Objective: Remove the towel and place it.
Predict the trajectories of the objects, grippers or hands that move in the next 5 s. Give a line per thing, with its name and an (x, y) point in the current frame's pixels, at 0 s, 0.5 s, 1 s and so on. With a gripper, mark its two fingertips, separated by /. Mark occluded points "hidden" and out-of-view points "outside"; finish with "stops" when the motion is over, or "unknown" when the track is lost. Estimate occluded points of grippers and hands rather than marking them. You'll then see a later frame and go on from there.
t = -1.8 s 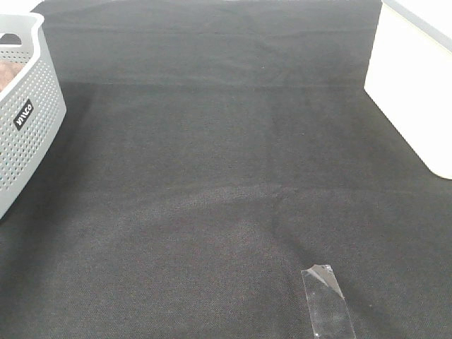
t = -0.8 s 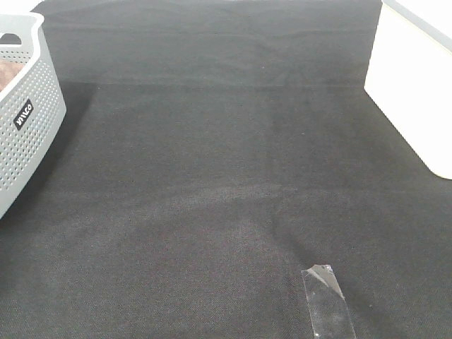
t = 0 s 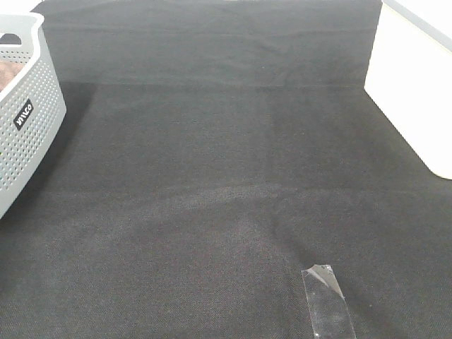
brown towel: (7, 73) (7, 73) (7, 73) (9, 71) (42, 72) (75, 72) (103, 73) (121, 76) (115, 79) (125, 86) (132, 95)
right gripper: outside outside outside outside outside outside (283, 96)/(300, 63) (215, 112)/(223, 83) (183, 111)/(201, 82) (173, 111)/(180, 104) (174, 110)/(179, 106)

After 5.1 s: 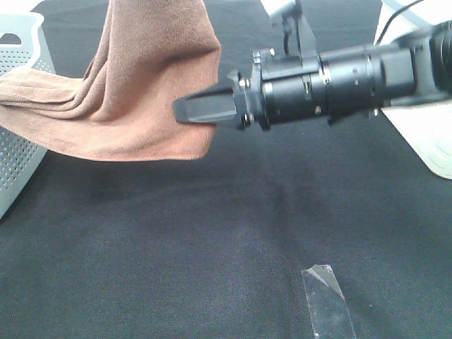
brown towel: (133, 96) (152, 58) (180, 49) (212, 48) (236, 46) (218, 43) (217, 47) (223, 52) (219, 52) (217, 52) (233, 59)
right gripper: (174, 110)/(179, 106) (240, 30)/(243, 24) outside outside outside outside outside outside outside outside outside

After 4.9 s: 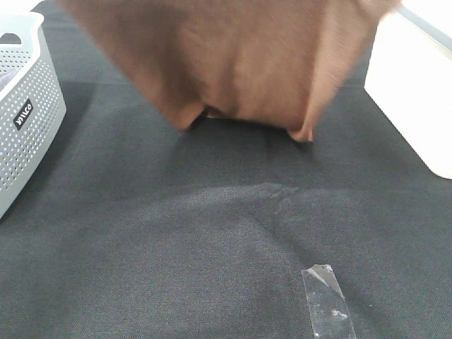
brown towel: (233, 55) (233, 83) (232, 160) (232, 207) (236, 232) (248, 244) (243, 243) stops
left gripper: outside (7, 76)/(10, 66) outside (9, 238)/(15, 229) (44, 304)/(54, 295) (39, 336)/(51, 332) outside outside outside outside outside
right gripper: outside (401, 34)/(394, 24) (403, 164)/(396, 154) (406, 265)/(398, 252) (438, 314)/(429, 301) (437, 337)/(427, 330) outside outside outside outside (406, 279)/(351, 292)

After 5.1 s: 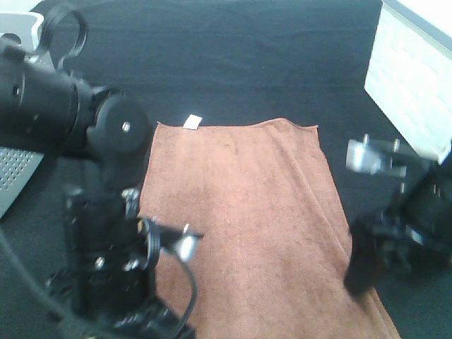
left gripper: outside outside (79, 117)/(132, 124) (95, 120)/(141, 122) (119, 127)/(160, 126) (130, 132)/(169, 131) (150, 132)/(191, 133) (166, 134)/(206, 135) (170, 134)/(207, 136) stops
right gripper: (406, 279)/(351, 292) (401, 198)/(346, 197) (396, 117)/(342, 103) (370, 100)/(323, 97) (355, 119)/(314, 114) (351, 131)/(312, 123) (342, 131)/(307, 121) (327, 130)/(293, 123) (320, 130)/(295, 126) (316, 130)/(300, 129) (314, 130)/(307, 131)

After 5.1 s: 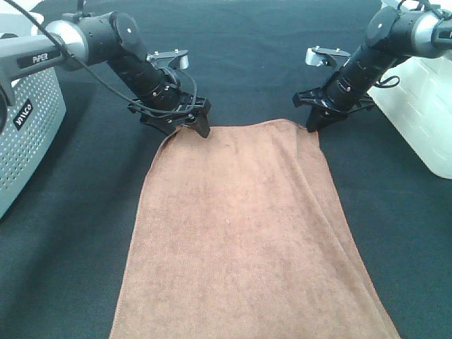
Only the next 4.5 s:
brown towel: (245, 244) (245, 244) (245, 244) (245, 243) (247, 240) (252, 229) (252, 217) (252, 213) (251, 210) (251, 218)
left gripper: (170, 134)/(206, 138) (170, 134)/(205, 140) (170, 135)/(186, 139) (169, 135)/(174, 137) (168, 126)/(173, 128) (170, 106)/(174, 107) (174, 76)/(178, 76) (180, 71)/(185, 72) (181, 66)/(186, 67) (183, 82)/(188, 82)
right gripper: (314, 130)/(309, 131) (314, 131)/(310, 132) (314, 131)/(310, 132) (315, 131)/(310, 132) (317, 122)/(313, 123) (321, 91)/(317, 92) (321, 64)/(316, 64) (318, 52)/(313, 50) (316, 51)/(311, 49) (314, 70)/(309, 68)

